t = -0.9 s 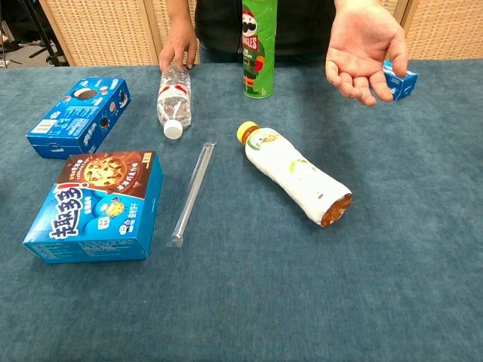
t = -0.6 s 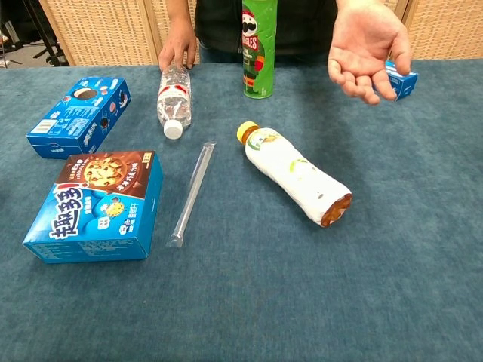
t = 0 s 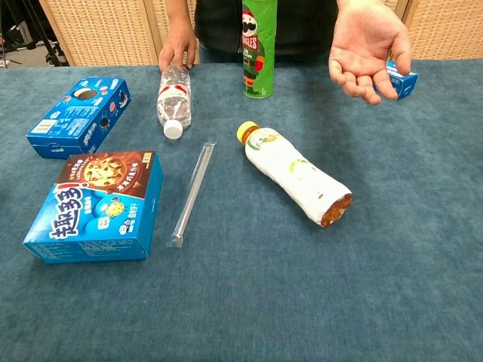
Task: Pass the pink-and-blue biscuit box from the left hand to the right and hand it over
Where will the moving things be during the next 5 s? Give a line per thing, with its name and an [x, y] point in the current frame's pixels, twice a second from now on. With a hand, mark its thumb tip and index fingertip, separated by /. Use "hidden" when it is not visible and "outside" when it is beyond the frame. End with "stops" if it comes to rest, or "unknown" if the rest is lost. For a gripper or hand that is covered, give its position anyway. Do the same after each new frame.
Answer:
pink-and-blue biscuit box: hidden hidden hidden hidden [142, 145] [238, 181] [303, 190] [257, 220] [243, 227] stops
left robot hand: outside outside outside outside [127, 170]/[187, 145] [222, 211]/[280, 182] [286, 213]/[374, 151] [232, 168]/[322, 53] [70, 153]/[113, 27] outside outside

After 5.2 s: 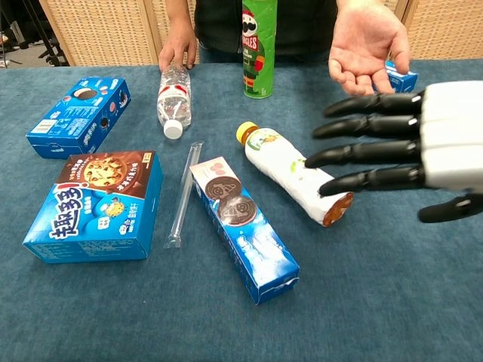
pink-and-blue biscuit box: [243, 227] [243, 227] [243, 227] [245, 228] [250, 211] [256, 164] [272, 84] [324, 39] [355, 40] stops
right robot hand: [420, 216]/[319, 192] [334, 235]/[231, 241] [303, 241]/[211, 260] [290, 244]/[212, 266] [291, 229]/[227, 252] [311, 188]/[237, 206] [335, 106]/[264, 123] [382, 58]/[320, 76] [409, 56]/[353, 76] [421, 47]/[325, 72] outside
human hand on the right: [403, 72]/[392, 97] [400, 76]/[389, 100] [402, 78]/[391, 101] [401, 79]/[391, 102] [401, 78]/[391, 103] [403, 76]/[391, 101] [404, 76]/[392, 102] [404, 77]/[391, 101] [406, 70]/[391, 100] [407, 54]/[389, 98] [407, 48]/[387, 96]

